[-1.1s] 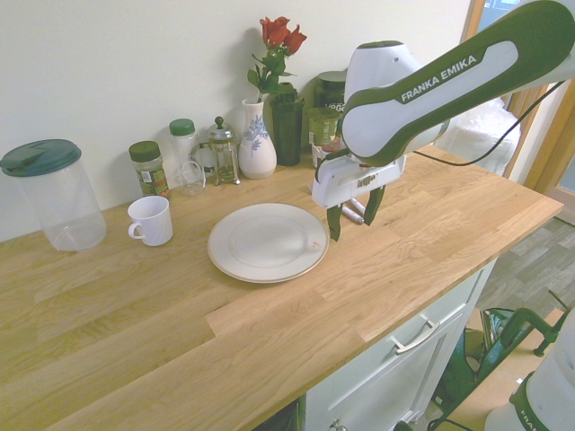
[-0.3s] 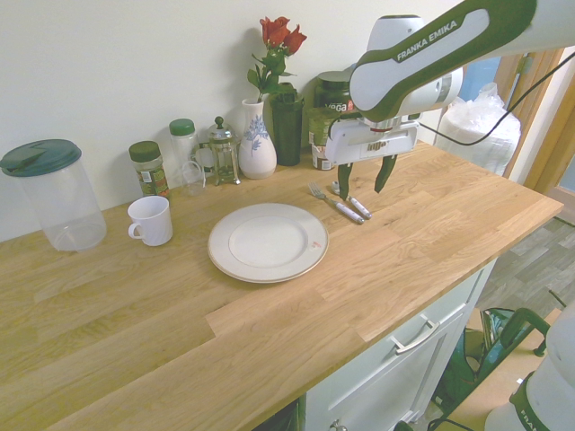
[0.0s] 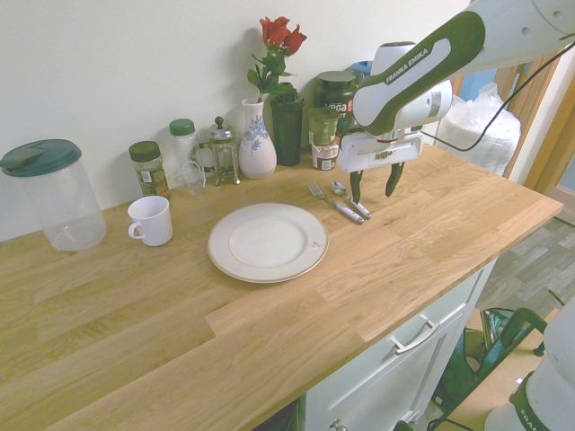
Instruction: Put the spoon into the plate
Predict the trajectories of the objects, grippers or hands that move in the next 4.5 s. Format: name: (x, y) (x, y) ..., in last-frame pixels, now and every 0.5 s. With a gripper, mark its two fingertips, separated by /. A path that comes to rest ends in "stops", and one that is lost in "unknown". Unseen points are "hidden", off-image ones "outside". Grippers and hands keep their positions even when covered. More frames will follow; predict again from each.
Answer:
white-handled metal spoon: (350, 199) (353, 198) (355, 198) (356, 198) (357, 194) (339, 188) (292, 207) (271, 232) (272, 240) (272, 242)
robot gripper: (356, 202)/(387, 196) (359, 207)/(389, 200) (359, 207)/(382, 203) (362, 211)/(374, 208) (363, 206)/(370, 204) (344, 201)/(353, 198) (297, 221)/(307, 215) (279, 247)/(287, 240) (280, 255)/(288, 248) (280, 257)/(288, 251)

